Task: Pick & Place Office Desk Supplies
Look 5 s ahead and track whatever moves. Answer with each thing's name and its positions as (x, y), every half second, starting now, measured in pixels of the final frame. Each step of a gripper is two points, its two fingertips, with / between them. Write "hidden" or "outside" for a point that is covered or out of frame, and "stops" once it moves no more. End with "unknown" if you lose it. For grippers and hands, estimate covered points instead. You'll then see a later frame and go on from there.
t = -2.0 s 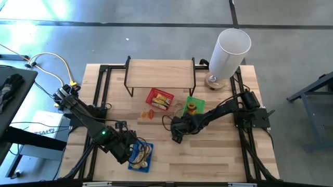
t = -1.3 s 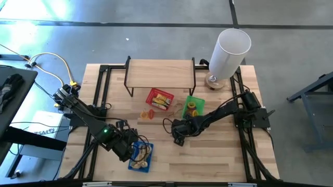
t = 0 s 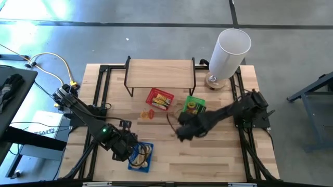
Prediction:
green plastic basket: (194, 110) (194, 110) (194, 111) (194, 113) (193, 117) stops
robot's left gripper: (131, 139)/(130, 143) (130, 126)/(129, 131) (134, 113)/(134, 118) (135, 108)/(134, 112) (135, 105)/(134, 109) (135, 105)/(134, 109) (135, 105)/(134, 109) (135, 105)/(134, 109) (135, 105)/(134, 109) (135, 105)/(134, 109) (136, 102)/(135, 106)
robot's right gripper: (190, 118)/(190, 118) (192, 109)/(192, 109) (194, 109)/(194, 109) (192, 120)/(192, 120) (193, 128)/(193, 127) (191, 124)/(193, 120) (200, 104)/(204, 101) (197, 102)/(201, 100) (199, 102)/(202, 100) (204, 105)/(208, 103) (204, 102)/(207, 100)

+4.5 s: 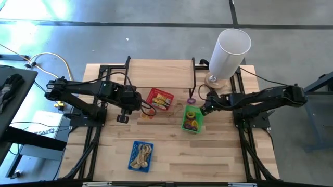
robot's left gripper: (135, 105)/(134, 109) (136, 102)/(135, 106) (136, 102)/(135, 106) (136, 102)/(136, 106) (137, 102)/(136, 106) (139, 102)/(138, 106) stops
robot's right gripper: (204, 105)/(207, 103) (204, 102)/(207, 100) (201, 104)/(205, 102) (195, 106)/(201, 101) (194, 108)/(198, 100) (193, 107)/(197, 99) (192, 107)/(195, 99) (193, 107)/(194, 101) (194, 103)/(194, 103) (194, 105)/(194, 105) (192, 108)/(193, 104)

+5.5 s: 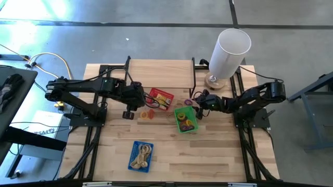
green plastic basket: (186, 119) (184, 120) (181, 120) (178, 121) stops
purple ring: (188, 102) (187, 103) (186, 103) (184, 104) (197, 106) (186, 112) (175, 118) (176, 122) (176, 126) stops
robot's left gripper: (142, 101)/(141, 106) (142, 101)/(141, 106) (142, 102)/(141, 106) (142, 102)/(141, 107) (140, 107)/(139, 112) (138, 110)/(138, 114) (139, 110)/(139, 114) (140, 114)/(140, 118) (151, 118)/(150, 122) (143, 108)/(143, 111) (141, 106)/(142, 109)
robot's right gripper: (189, 106)/(191, 100) (190, 106)/(192, 100) (188, 106)/(189, 102) (188, 107)/(189, 107) (197, 108)/(197, 108) (189, 107)/(189, 106) (181, 116)/(181, 115) (178, 122)/(180, 119) (176, 119)/(178, 114) (179, 122)/(180, 117) (179, 122)/(181, 117)

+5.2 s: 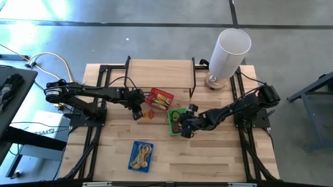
yellow ring: (144, 115) (144, 115) (144, 115) hidden hidden hidden (163, 109) (164, 109) (165, 108) (166, 109) (169, 111)
robot's left gripper: (140, 107)/(141, 110) (140, 106)/(143, 111) (139, 107)/(143, 113) (138, 109)/(140, 113) (139, 110)/(139, 110) (146, 105)/(146, 105) (162, 105)/(162, 105) (163, 103)/(163, 103) (165, 103)/(165, 103) (166, 103)/(166, 103) (165, 108)/(166, 110)
robot's right gripper: (180, 122)/(181, 117) (180, 122)/(181, 117) (180, 122)/(181, 117) (180, 122)/(181, 117) (180, 122)/(181, 117) (176, 119)/(178, 114) (167, 118)/(170, 113) (165, 114)/(167, 109) (164, 111)/(165, 108) (165, 111)/(165, 110) (166, 111)/(166, 111)

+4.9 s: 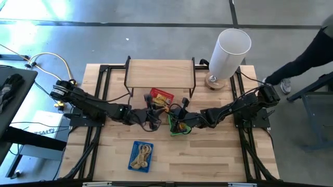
yellow ring: (167, 109) (175, 118) hidden hidden hidden hidden hidden (183, 124) stops
robot's left gripper: (166, 107)/(166, 108) (164, 106)/(164, 111) (162, 111)/(162, 115) (162, 115)/(162, 120) (162, 112)/(162, 116) (162, 111)/(162, 116) (165, 119)/(164, 123) (167, 121)/(167, 125) stops
robot's right gripper: (166, 111)/(166, 111) (172, 118)/(172, 118) (179, 126)/(179, 126) (178, 127)/(178, 127) (182, 123)/(182, 123) (180, 123)/(183, 118) (181, 121)/(184, 115) (183, 129)/(186, 123) stops

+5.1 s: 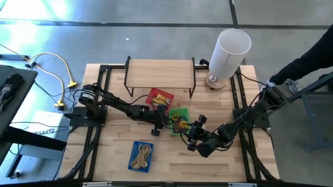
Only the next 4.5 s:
small beige band: hidden hidden hidden (161, 115) (150, 117) (144, 134) (147, 152) (144, 162) stops
robot's left gripper: (168, 121)/(167, 124) (167, 121)/(167, 123) (167, 121)/(167, 121) (161, 113)/(161, 113) (151, 118)/(151, 118) (146, 138)/(146, 138) (147, 157)/(147, 157) (144, 162)/(144, 162) (140, 157)/(140, 158) (138, 152)/(139, 152)
robot's right gripper: (182, 131)/(185, 125) (182, 132)/(185, 125) (182, 135)/(184, 128) (182, 138)/(184, 131) (181, 140)/(183, 133) (183, 147)/(184, 140) (182, 150)/(183, 142) stops

